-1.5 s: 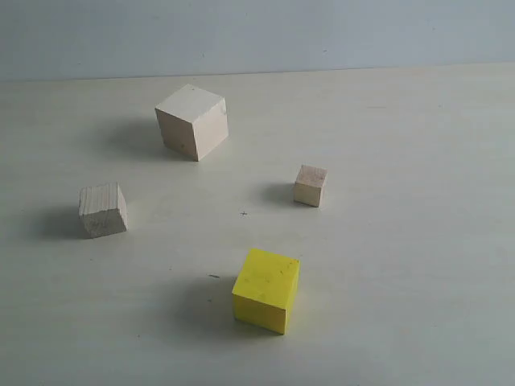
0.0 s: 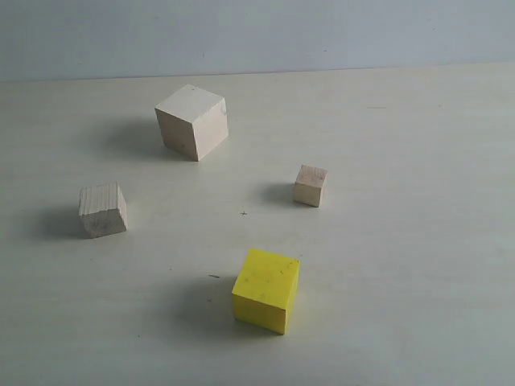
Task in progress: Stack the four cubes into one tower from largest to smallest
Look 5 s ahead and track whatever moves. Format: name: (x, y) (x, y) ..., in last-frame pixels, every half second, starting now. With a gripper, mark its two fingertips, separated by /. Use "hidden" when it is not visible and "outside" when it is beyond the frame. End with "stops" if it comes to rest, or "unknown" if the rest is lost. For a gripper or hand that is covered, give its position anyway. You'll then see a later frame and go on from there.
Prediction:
large pale wooden cube: (192, 122) (192, 122) (192, 122) (192, 122) (192, 122) (192, 122) (196, 124) (215, 133) (229, 141) stops
robot's left gripper: outside outside outside outside outside (166, 44)/(167, 44) (165, 80)/(166, 80) (198, 102)/(199, 102) (200, 120)/(201, 120) (220, 50)/(221, 50) (246, 91)/(247, 91)

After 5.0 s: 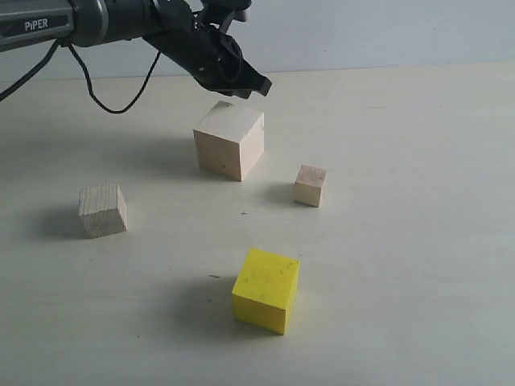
large pale wooden cube: (229, 141) (216, 155) (204, 169) (191, 183) (191, 183) (192, 185) (200, 190) stops
robot's left gripper: (246, 91)/(247, 91) (245, 104)/(245, 104) (237, 141)/(238, 141) (222, 135)/(222, 135) (143, 134)/(144, 134) (142, 165)/(142, 165) (166, 194)/(167, 194) (168, 188)/(168, 188) (165, 154)/(165, 154) (114, 10)/(115, 10) outside

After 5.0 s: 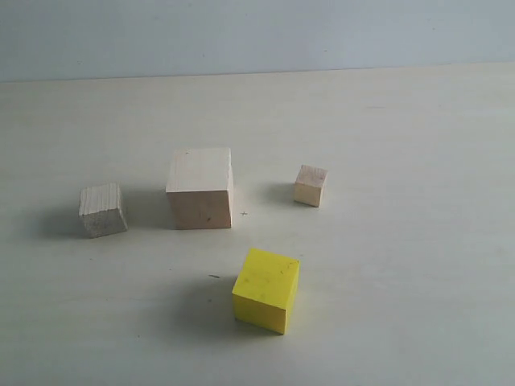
robot's right gripper: outside outside outside (357, 84)/(357, 84) (285, 73)/(285, 73) (410, 49)/(410, 48) outside outside outside outside outside

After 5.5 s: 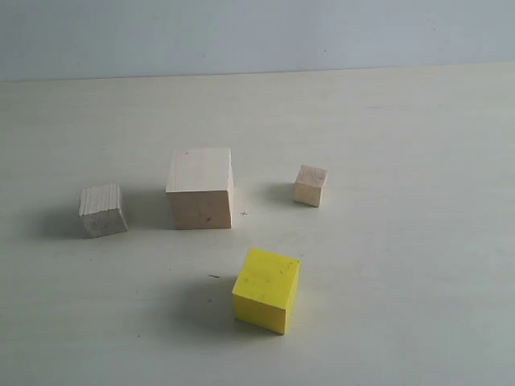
yellow cube: (266, 290) (266, 290) (266, 290) (266, 290) (266, 290) (266, 290) (266, 290) (266, 290) (264, 292) (267, 277) (290, 204)
robot's right gripper: outside outside (317, 104)/(317, 104) (284, 62)/(284, 62) (320, 178)/(340, 157) (296, 260)/(315, 207) (272, 288)/(299, 234) (263, 301)/(291, 250) (256, 301)/(281, 249) (260, 330)/(278, 272) (269, 321)/(287, 273)

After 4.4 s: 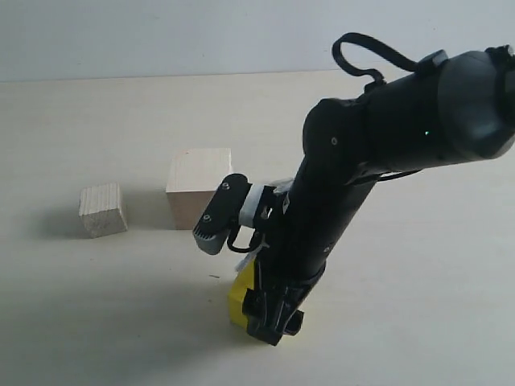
yellow cube: (261, 296) (284, 224) (307, 151) (311, 99) (236, 126) (202, 146) (199, 152) (195, 154) stops
robot's right gripper: (256, 333)/(274, 275) (260, 317)/(279, 270) (308, 258)/(324, 208) (309, 123)/(321, 82) (237, 146)/(234, 106) (207, 166)/(206, 128) (207, 168)/(207, 131) (202, 174)/(202, 137) (200, 177)/(201, 135) (194, 177)/(199, 126) (178, 137)/(193, 76)

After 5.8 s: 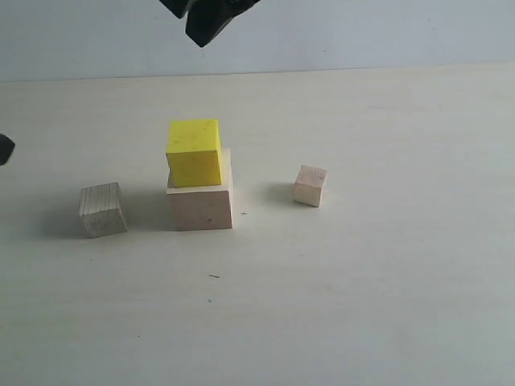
robot's left gripper: (5, 154)/(6, 155) (45, 176)/(45, 176) (54, 147)/(55, 147) (40, 183)/(40, 184) (51, 176)/(52, 181) (54, 130)/(72, 195) (57, 140)/(74, 203) (66, 160)/(69, 211) (81, 163)/(80, 209) (92, 177)/(88, 221) (97, 188)/(92, 233)
robot's right gripper: (194, 37)/(194, 37) outside outside (321, 87)/(322, 87) (326, 99)/(327, 99) stops

